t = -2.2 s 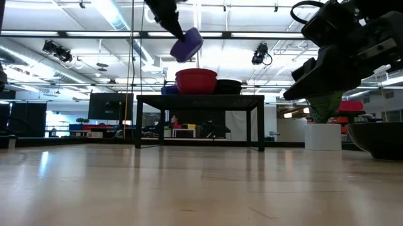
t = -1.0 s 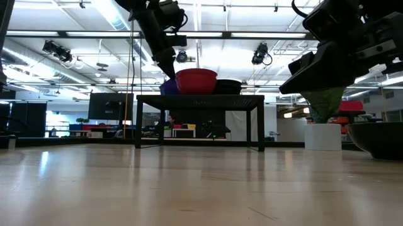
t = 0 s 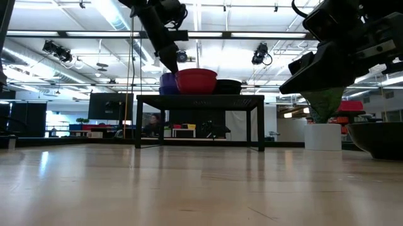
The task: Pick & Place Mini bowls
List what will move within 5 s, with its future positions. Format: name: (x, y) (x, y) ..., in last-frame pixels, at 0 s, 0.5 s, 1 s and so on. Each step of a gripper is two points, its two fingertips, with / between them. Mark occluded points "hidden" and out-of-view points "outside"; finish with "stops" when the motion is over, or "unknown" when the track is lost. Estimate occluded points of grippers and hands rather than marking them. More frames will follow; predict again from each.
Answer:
purple mini bowl: (177, 82) (176, 83) (175, 88) (176, 92) stops
robot's left gripper: (177, 75)/(178, 77) (179, 72)/(180, 73) (178, 79)/(178, 80) (178, 75)/(178, 77) (159, 60)/(159, 59) (151, 54)/(150, 54) (140, 66)/(140, 65) (139, 66)/(139, 65) (137, 63)/(136, 63) (137, 64)/(136, 64) (136, 67)/(136, 66)
robot's right gripper: (283, 90)/(283, 90) (283, 90)/(283, 91) (283, 90)/(283, 91) (283, 90)/(283, 91) (293, 94)/(292, 94) (278, 61)/(275, 63) (360, 83)/(357, 86) outside outside outside (402, 127)/(396, 126)

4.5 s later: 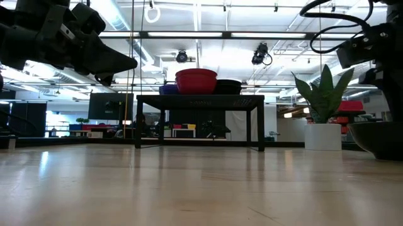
black mini bowl: (392, 141) (390, 141) (389, 141) (389, 141) (375, 136) (323, 89) (262, 55) (221, 51) (223, 64) (226, 77) (225, 82)
robot's right gripper: outside (402, 127)/(396, 126) outside/(400, 136) outside/(398, 130) (397, 130)/(396, 130) (343, 73)/(343, 73) (257, 19)/(257, 19) (228, 49)/(228, 49) (230, 65)/(230, 65) (230, 72)/(230, 72) (229, 76)/(229, 76)

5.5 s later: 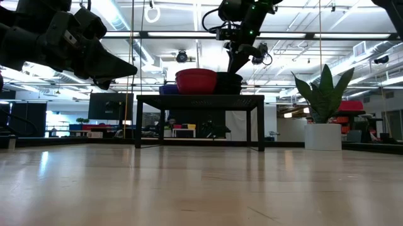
red mini bowl: hidden hidden hidden hidden hidden hidden hidden hidden hidden (390, 112) (309, 75)
robot's left gripper: (137, 71)/(136, 71) (136, 71)/(136, 71) (136, 71)/(136, 71) (136, 72)/(136, 71) (136, 72)/(136, 71) (135, 69)/(135, 69) (139, 54)/(138, 54) (140, 51)/(140, 50) (140, 52)/(140, 51) (140, 52)/(139, 52) (133, 57)/(132, 56)
robot's right gripper: (229, 76)/(229, 76) (228, 75)/(226, 74) (229, 69)/(229, 69) (230, 72)/(230, 72) (241, 60)/(241, 60) (395, 39)/(394, 39) outside outside outside outside (281, 41)/(281, 41)

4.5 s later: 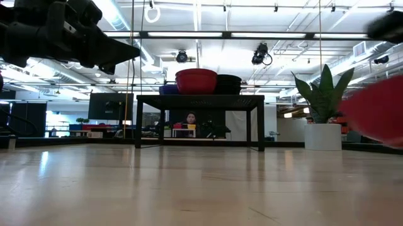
red mini bowl: (390, 112) (309, 75) (227, 39) (195, 34) (197, 51) (198, 68) (197, 70) (196, 72) stops
robot's left gripper: (140, 52)/(139, 52) (133, 57)/(132, 56) (130, 56)/(130, 55) (131, 56)/(130, 55) (132, 57)/(132, 56) stops
robot's right gripper: outside (281, 41)/(281, 41) (204, 4)/(204, 3) (201, 50)/(201, 49) (207, 65)/(206, 65) (207, 67)/(207, 67) (208, 67)/(207, 67) (206, 66)/(205, 65) (206, 55)/(203, 52) (206, 57)/(206, 57) (204, 59)/(204, 59)

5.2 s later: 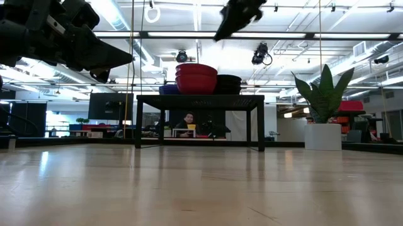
robot's left gripper: (132, 59)/(131, 58) (130, 58)/(129, 57) (133, 61)/(133, 60) (133, 61)/(133, 60) (133, 61)/(133, 61) (133, 61)/(132, 61) (133, 61)/(132, 61) (132, 65)/(131, 65) (133, 64)/(132, 64) (134, 29)/(134, 28) (114, 33)/(114, 33)
robot's right gripper: (214, 41)/(214, 41) (292, 19)/(292, 19) (331, 8)/(331, 9) (339, 13)/(339, 14) (329, 32)/(328, 33) (328, 51)/(328, 51) (338, 40)/(338, 41) (342, 37)/(342, 37) (340, 39)/(339, 40) stops

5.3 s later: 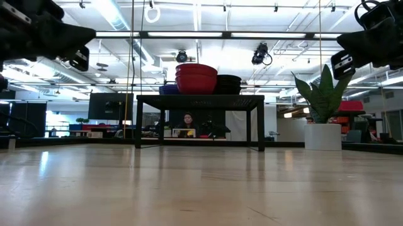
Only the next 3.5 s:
robot's left gripper: (96, 34)/(96, 34) (99, 54)/(99, 54) (102, 57)/(100, 56) stops

